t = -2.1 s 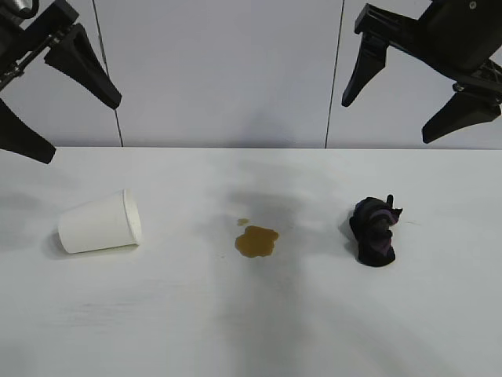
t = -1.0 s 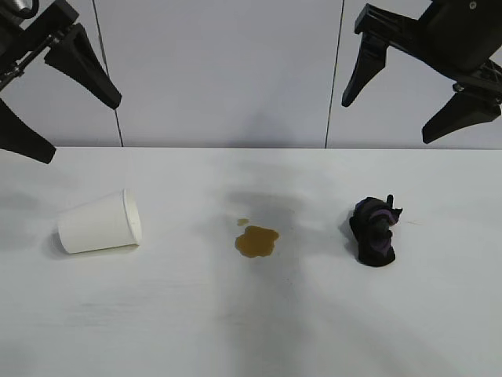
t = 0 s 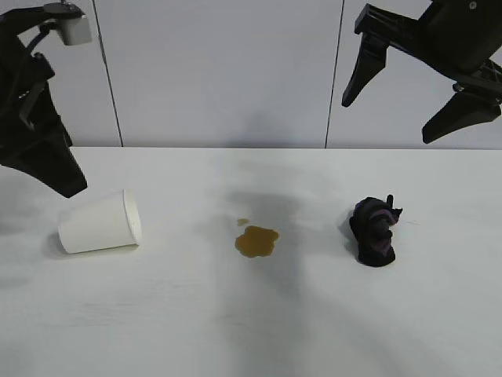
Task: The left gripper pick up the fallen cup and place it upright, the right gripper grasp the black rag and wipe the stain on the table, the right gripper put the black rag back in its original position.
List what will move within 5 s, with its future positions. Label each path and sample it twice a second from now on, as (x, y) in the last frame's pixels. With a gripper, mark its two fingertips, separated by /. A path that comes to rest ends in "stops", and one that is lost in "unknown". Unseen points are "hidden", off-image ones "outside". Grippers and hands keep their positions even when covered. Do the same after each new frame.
white paper cup: (100, 224) (100, 224) (100, 224) (100, 224) (104, 226) (106, 218) (106, 201) (106, 183) (110, 196) (129, 210) (131, 230)
robot's left gripper: (90, 175)/(96, 209) (93, 207)/(94, 245) (102, 213)/(105, 250) (110, 221)/(118, 256) (113, 242)/(119, 264) (136, 222)/(140, 236) (131, 139)/(135, 148) (123, 191)/(127, 202) (127, 204)/(131, 215) (145, 220)/(147, 231) (145, 235)/(149, 253)
robot's right gripper: (362, 117)/(412, 138) (362, 117)/(412, 138) (362, 117)/(412, 139) (362, 117)/(412, 139) (363, 118)/(412, 139) (363, 118)/(412, 139) (362, 115)/(411, 136) (363, 111)/(412, 132) stops

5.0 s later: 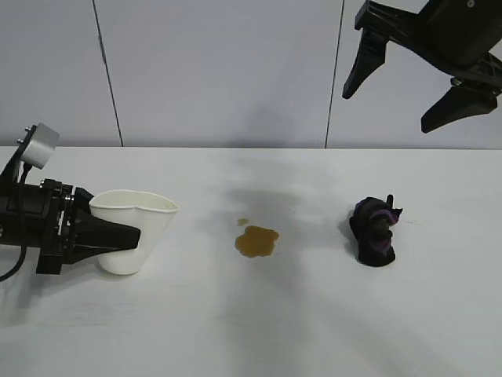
white paper cup: (131, 230) (126, 232) (120, 233) (116, 234) stops
black rag: (374, 231) (374, 231) (374, 231) (374, 231) (373, 231) (369, 230) (365, 229) (351, 229) (299, 231) (272, 230) (285, 229)
robot's left gripper: (145, 235)/(149, 253) (137, 195)/(146, 208) (53, 158)/(91, 138) (49, 153)/(92, 134) stops
robot's right gripper: (363, 108)/(411, 128) (363, 108)/(412, 129) (364, 114)/(412, 133) (362, 186)/(409, 195) (357, 217)/(400, 225) (361, 229)/(394, 235) (362, 240)/(370, 241) (312, 201)/(318, 202) (238, 239)/(244, 239) (288, 230)/(294, 229) (284, 235)/(289, 234)

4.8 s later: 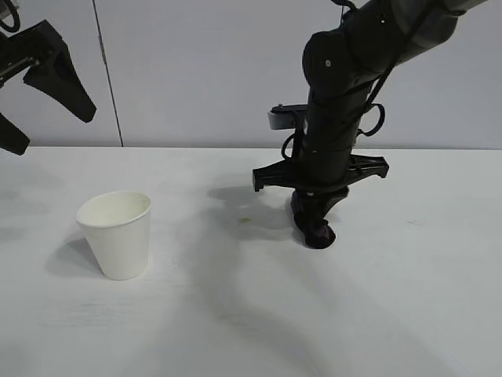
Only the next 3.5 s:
black rag: (312, 219) (244, 243) (217, 226) (290, 219) (323, 248) (335, 256) stops
robot's left gripper: (49, 154)/(93, 132) (49, 154)/(93, 132) (49, 154)/(93, 132) (49, 154)/(93, 131) (49, 154)/(93, 131) (48, 156)/(93, 133) (74, 159)/(119, 136) (80, 156)/(125, 132)
robot's right gripper: (310, 226)/(316, 225) (215, 247)/(221, 247) (230, 229)/(235, 229) (298, 234)/(304, 234) (327, 261)/(334, 261) (327, 172)/(378, 178) (350, 150)/(401, 165) (348, 148)/(398, 163)

